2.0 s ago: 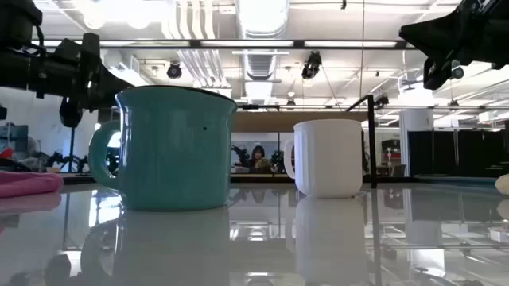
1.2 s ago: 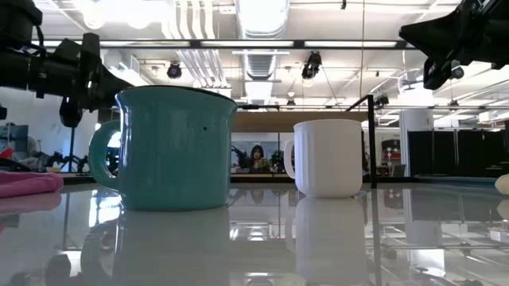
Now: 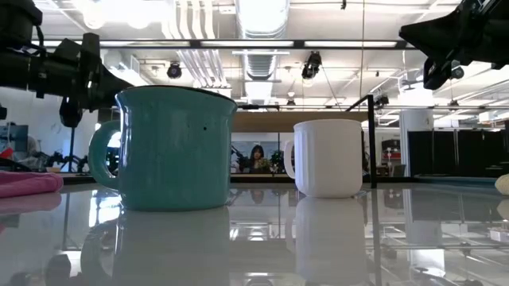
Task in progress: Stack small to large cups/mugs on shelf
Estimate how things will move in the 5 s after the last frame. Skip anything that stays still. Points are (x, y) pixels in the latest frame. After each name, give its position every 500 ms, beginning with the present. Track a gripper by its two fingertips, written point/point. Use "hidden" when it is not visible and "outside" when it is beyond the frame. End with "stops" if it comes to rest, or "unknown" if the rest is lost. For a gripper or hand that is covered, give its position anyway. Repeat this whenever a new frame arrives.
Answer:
robot's right gripper: (400, 32)/(400, 32) (400, 31)/(400, 31) (404, 12)/(404, 13) outside outside outside outside outside outside (317, 1)/(319, 7) (319, 38)/(331, 48)

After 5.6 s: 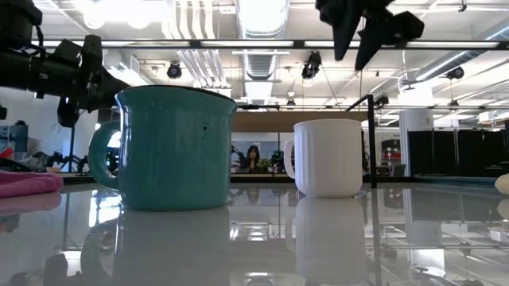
white mug: (325, 158) (325, 158) (326, 158) (326, 154) (322, 131) (311, 62) (323, 67) (327, 87) (324, 91) stops
robot's right gripper: (339, 67)/(356, 76) (343, 115)/(362, 122) (343, 137)/(361, 142) (345, 151)/(356, 154) (330, 132)/(331, 132) (328, 54)/(328, 54) (339, 67)/(339, 67) (336, 88)/(337, 88) (341, 91)/(341, 91) (340, 91)/(341, 91) (334, 89)/(345, 90)

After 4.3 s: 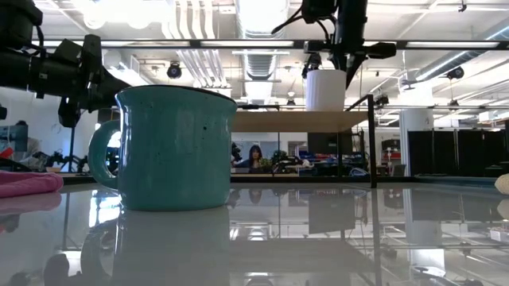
large teal mug: (167, 148) (167, 148) (167, 148) (167, 148) (167, 148) (167, 148) (167, 148) (168, 148) (170, 148) (177, 130) (197, 61)
robot's left gripper: (130, 99)/(133, 93) (130, 99)/(133, 93) (130, 96)/(133, 91) (124, 55)/(126, 48) (131, 43)/(130, 33) (137, 68)/(135, 58) (126, 85)/(123, 75) (126, 86)/(123, 75) (127, 91)/(124, 80) (127, 100)/(125, 89) (127, 98)/(125, 87)
robot's right gripper: (341, 91)/(342, 91) (336, 90)/(344, 91) (331, 78)/(342, 79) (313, 32)/(321, 35) outside outside/(280, 10) (235, 46)/(248, 56) (221, 96)/(236, 102) (220, 129)/(237, 133) (221, 118)/(222, 119) (242, 36)/(243, 36)

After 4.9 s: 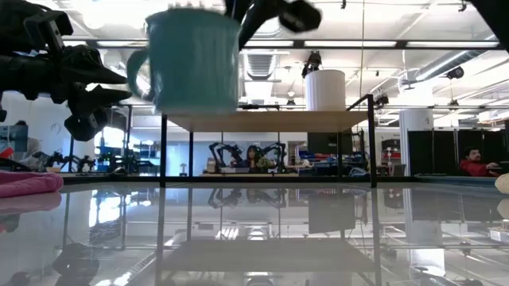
large teal mug: (188, 61) (234, 62) (269, 79) (272, 83) stops
robot's left gripper: (127, 98)/(125, 88) (127, 98)/(125, 87) (128, 84)/(125, 72) (123, 89)/(120, 77) (120, 99)/(117, 88) stops
robot's right gripper: (232, 49)/(233, 50) (284, 19)/(285, 19) (292, 62)/(292, 62) (294, 69)/(295, 69) (291, 72)/(293, 72) (287, 71)/(294, 72) (284, 70)/(294, 72) (287, 71)/(297, 72) (288, 68)/(298, 69) (287, 41)/(296, 45) (287, 54)/(288, 54)

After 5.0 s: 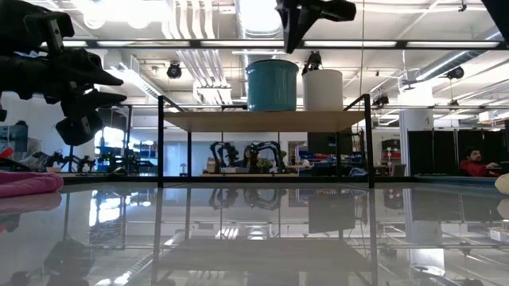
robot's left gripper: (121, 101)/(120, 90) (125, 103)/(124, 92) (126, 101)/(124, 90) (126, 101)/(124, 90) (126, 99)/(125, 88) (127, 98)/(126, 87) (134, 99)/(133, 89) (136, 104)/(137, 94) (141, 106)/(143, 98) (159, 79)/(161, 70) (198, 67)/(199, 58)
robot's right gripper: (287, 54)/(288, 54) (279, 64)/(279, 64) (270, 69)/(270, 69) (263, 67)/(263, 67) (231, 17)/(231, 17) (243, 59)/(243, 59) (242, 90)/(242, 90) (258, 97)/(258, 97) (268, 92)/(268, 92) (289, 61)/(289, 61) (288, 48)/(288, 48)

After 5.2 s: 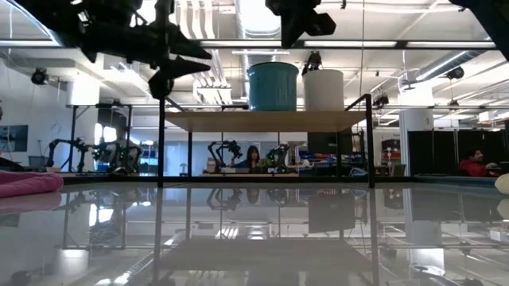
robot's left gripper: (209, 64)/(210, 55) (217, 63)/(218, 55) (195, 36)/(194, 26) (186, 30)/(185, 20) (134, 27)/(132, 19) (71, 11)/(67, 2) outside outside outside outside outside
robot's right gripper: (284, 48)/(284, 48) (279, 58)/(279, 58) (281, 64)/(281, 64) (277, 74)/(277, 74) (274, 58)/(275, 58) (277, 38)/(285, 44) (284, 20)/(293, 28) stops

